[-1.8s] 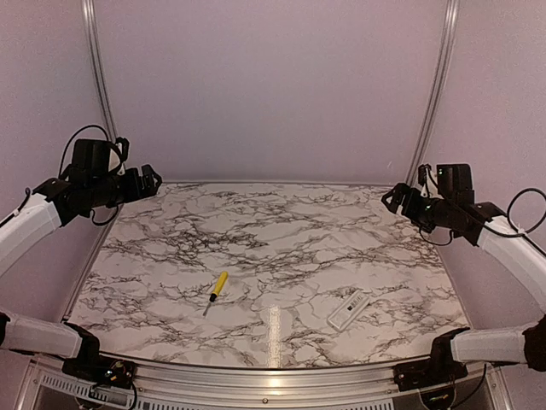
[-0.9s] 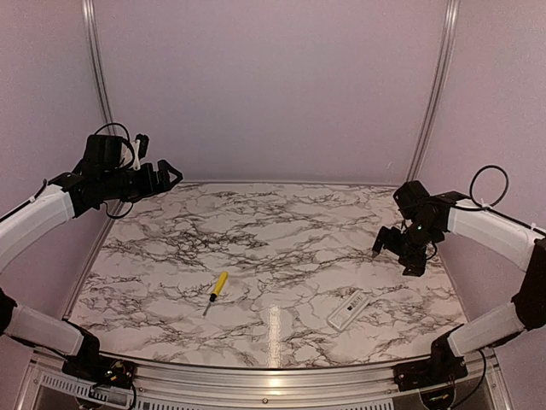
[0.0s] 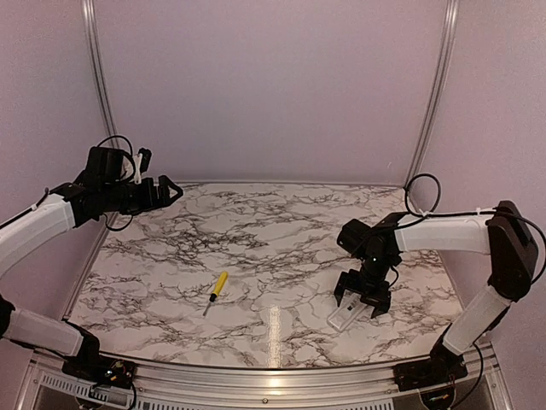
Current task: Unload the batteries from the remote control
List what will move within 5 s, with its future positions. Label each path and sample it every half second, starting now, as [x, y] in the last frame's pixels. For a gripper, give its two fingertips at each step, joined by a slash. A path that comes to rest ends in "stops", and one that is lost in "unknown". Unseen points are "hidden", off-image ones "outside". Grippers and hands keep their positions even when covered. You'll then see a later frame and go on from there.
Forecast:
white remote control: [349, 310] [349, 310] [349, 310] [349, 310] [350, 311] [347, 296] [344, 281] [336, 260] [330, 240] [326, 219] [324, 208]
robot's left gripper: [157, 200]/[182, 192] [159, 208]/[182, 200] [157, 208]/[180, 200] [158, 209]/[181, 200] [158, 211]/[181, 202] [160, 213]/[183, 203] [178, 215]/[198, 206] [209, 216]/[229, 210] [236, 210]/[257, 206] [273, 208]/[295, 204] [300, 209]/[319, 204]
robot's right gripper: [340, 304]/[371, 315] [341, 297]/[366, 309] [349, 298]/[372, 312] [349, 296]/[370, 309] [351, 296]/[366, 305] [351, 285]/[366, 294] [347, 262]/[361, 274] [341, 242]/[352, 257] [339, 226]/[346, 244] [335, 206]/[339, 226] [332, 194]/[334, 214]

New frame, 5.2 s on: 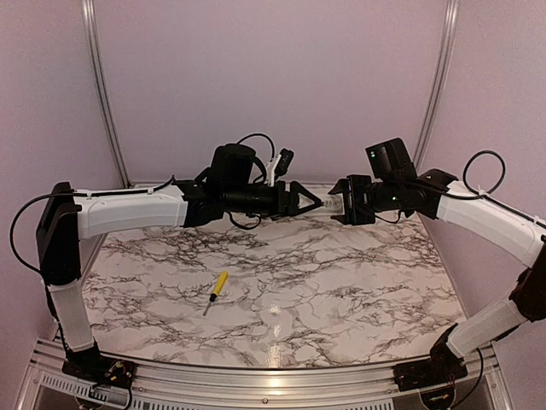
white remote control: [323, 205] [322, 202] [322, 202] [322, 203] [322, 204] [322, 205] [322, 203] [318, 202] [297, 201] [267, 213] [268, 224]
robot's left gripper: [304, 207]/[319, 203] [308, 206]/[320, 203] [310, 206]/[320, 203] [311, 209]/[316, 208] [310, 210]/[315, 209] [312, 207]/[318, 206] [311, 206]/[316, 205] [309, 203]/[313, 203] [289, 203]/[293, 202] [257, 213]/[261, 212] [251, 219]/[256, 216]
robot's right gripper: [331, 194]/[333, 214] [330, 192]/[332, 212] [330, 192]/[332, 212] [330, 193]/[332, 212] [331, 193]/[333, 213] [331, 194]/[333, 214] [331, 192]/[334, 212] [332, 180]/[338, 210] [351, 177]/[363, 215] [357, 187]/[377, 220] [347, 185]/[373, 209]

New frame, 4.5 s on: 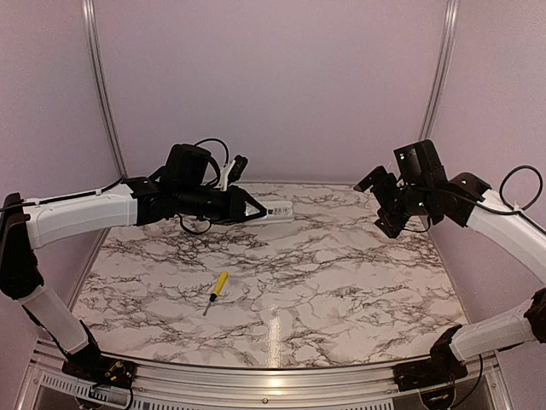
white remote control: [267, 213] [268, 224] [270, 235] [279, 239] [288, 225] [291, 225] [297, 226] [299, 225] [303, 222] stops
robot's left gripper: [260, 213]/[264, 212] [252, 218]/[256, 216] [251, 247]/[255, 244] [269, 240]/[273, 237] [280, 228]/[282, 225] [282, 227]/[285, 223] [289, 228]/[291, 224] [290, 226]/[293, 222] [294, 223]/[297, 219] stops
robot's right gripper: [357, 187]/[376, 220] [347, 186]/[373, 210] [339, 195]/[366, 210] [334, 196]/[357, 209] [328, 198]/[346, 212] [326, 193]/[342, 207] [320, 197]/[338, 209] [313, 199]/[332, 210] [310, 202]/[330, 212] stops

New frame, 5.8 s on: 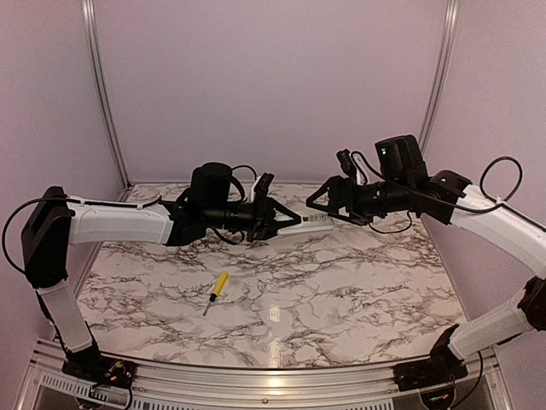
robot's right gripper: [307, 203]/[328, 212] [306, 205]/[327, 214] [306, 207]/[328, 215] [306, 207]/[328, 216] [304, 215]/[326, 223] [303, 215]/[324, 225] [310, 213]/[326, 226] [311, 211]/[325, 225] [316, 204]/[325, 221] [315, 200]/[318, 215] [321, 199]/[331, 210]

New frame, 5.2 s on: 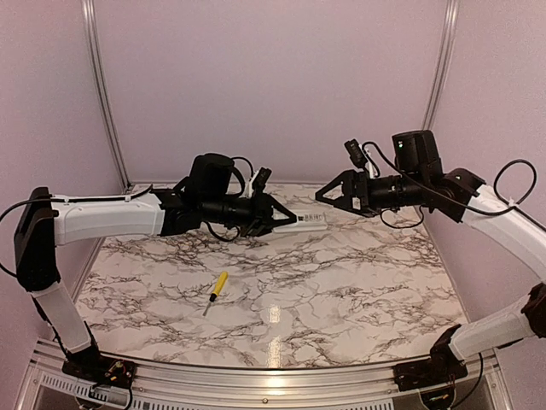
white remote control: [299, 223] [299, 215] [299, 212] stops
robot's left gripper: [291, 223]/[295, 220] [291, 211]/[296, 207] stops
robot's right gripper: [316, 197]/[333, 204] [309, 192]/[333, 197] [304, 193]/[328, 198] [301, 196]/[325, 202] [300, 195]/[323, 201] [299, 197]/[323, 202] [299, 197]/[323, 201] [299, 196]/[323, 201] [298, 194]/[322, 200] stops

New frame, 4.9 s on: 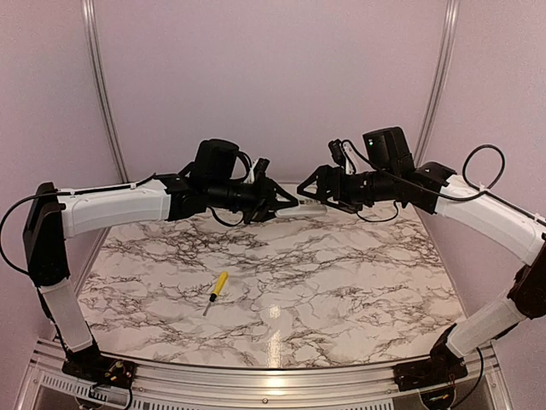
white remote control: [299, 208] [300, 206] [300, 202] [301, 199] [302, 198] [300, 196] [300, 196] [298, 199] [296, 201] stops
robot's right gripper: [297, 191]/[319, 201] [301, 184]/[320, 198] [307, 176]/[322, 192] [313, 175]/[323, 192] [317, 175]/[324, 193] [319, 172]/[323, 189] [320, 173]/[323, 190] [319, 176]/[321, 193] [319, 178]/[320, 195] stops

